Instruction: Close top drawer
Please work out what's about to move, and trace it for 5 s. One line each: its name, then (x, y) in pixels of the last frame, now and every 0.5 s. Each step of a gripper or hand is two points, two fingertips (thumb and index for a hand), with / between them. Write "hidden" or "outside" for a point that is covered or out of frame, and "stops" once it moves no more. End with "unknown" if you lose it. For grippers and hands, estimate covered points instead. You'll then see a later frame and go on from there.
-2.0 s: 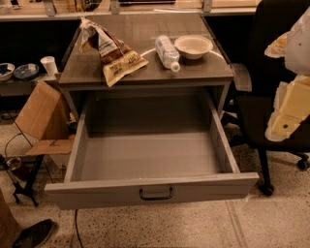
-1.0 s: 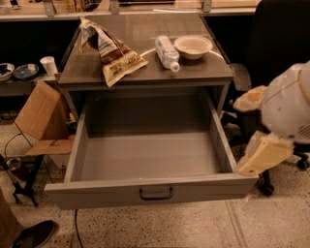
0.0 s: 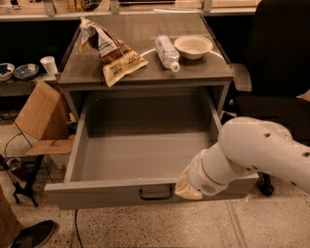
gray drawer with black handle: (151, 147) (151, 145) (150, 144) (151, 142) (150, 140) (150, 134) (150, 128) (149, 119) (149, 115) stops
robot gripper with yellow fingers: (180, 180)/(176, 193) (174, 186)/(171, 197) (172, 185)/(169, 196) (174, 185)/(171, 196) (175, 184)/(172, 195) (178, 173)/(171, 203) (180, 162)/(170, 211) (173, 147)/(163, 199) (166, 142)/(157, 187) (161, 139)/(154, 177) (160, 138)/(154, 172)
human hand: outside outside outside outside outside outside outside outside outside (0, 129)/(5, 131) (0, 120)/(6, 122)

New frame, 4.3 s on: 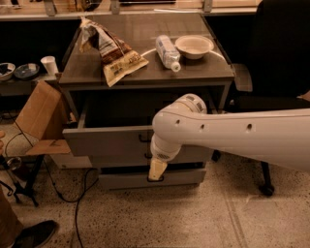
gray drawer with black handle: (149, 112) (149, 112) (149, 113) (149, 111) (148, 107) (148, 103) stops
robot gripper with yellow fingers: (161, 139)/(154, 179) (160, 138)/(154, 174) (160, 137)/(154, 168) (158, 134)/(151, 164) (153, 127)/(145, 163) (147, 121)/(139, 162) (142, 119)/(133, 158) (137, 119)/(127, 151) (124, 122)/(114, 143) (113, 123)/(105, 141) (102, 124)/(97, 139)
human hand: (0, 131)/(5, 134) (0, 123)/(6, 125) (0, 115)/(7, 117) (0, 109)/(8, 111) outside outside outside outside outside outside (2, 108)/(17, 107)

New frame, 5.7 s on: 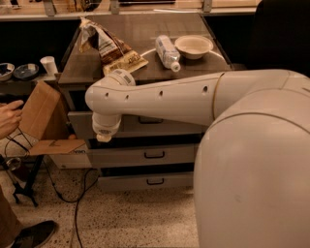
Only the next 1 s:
robot gripper with yellow fingers: (108, 126)/(103, 141) (112, 123)/(107, 145) (118, 116)/(109, 158)
human hand: (6, 104)/(23, 102) (8, 104)/(27, 101) (8, 106)/(30, 103)

